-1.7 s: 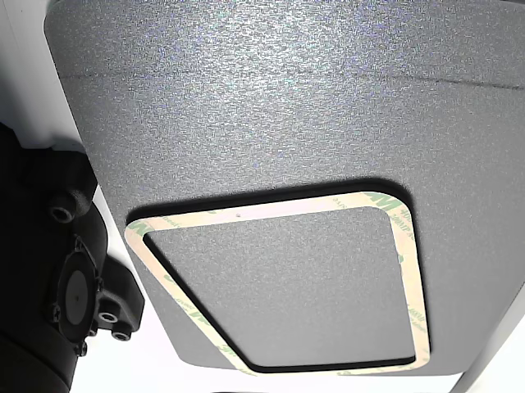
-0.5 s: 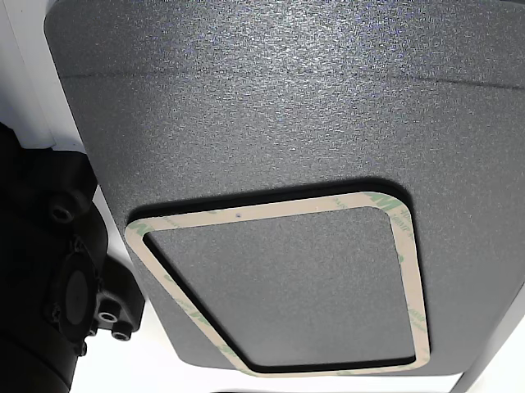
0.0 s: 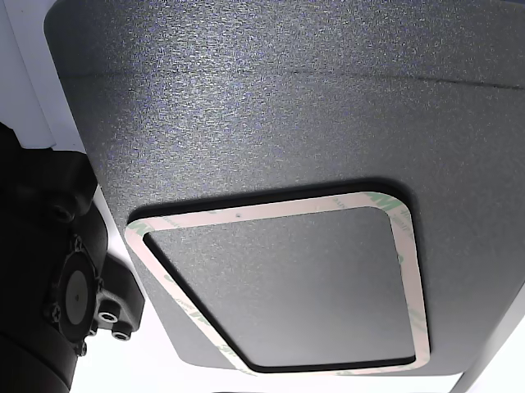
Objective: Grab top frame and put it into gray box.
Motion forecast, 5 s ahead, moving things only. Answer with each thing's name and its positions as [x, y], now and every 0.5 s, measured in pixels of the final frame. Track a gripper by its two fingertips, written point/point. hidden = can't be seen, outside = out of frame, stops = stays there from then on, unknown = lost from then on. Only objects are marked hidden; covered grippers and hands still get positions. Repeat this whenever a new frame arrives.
black frame with adhesive backing: [298, 282] [298, 282] [298, 282] [298, 282] [298, 282] [298, 282] [298, 282] [299, 299] [300, 319] [302, 339] hidden
black robot gripper: outside outside outside outside [368, 292]/[461, 291] [367, 282]/[452, 282] [364, 266]/[437, 266] [377, 277]/[437, 277] [393, 295]/[440, 294] [409, 313]/[443, 311] outside

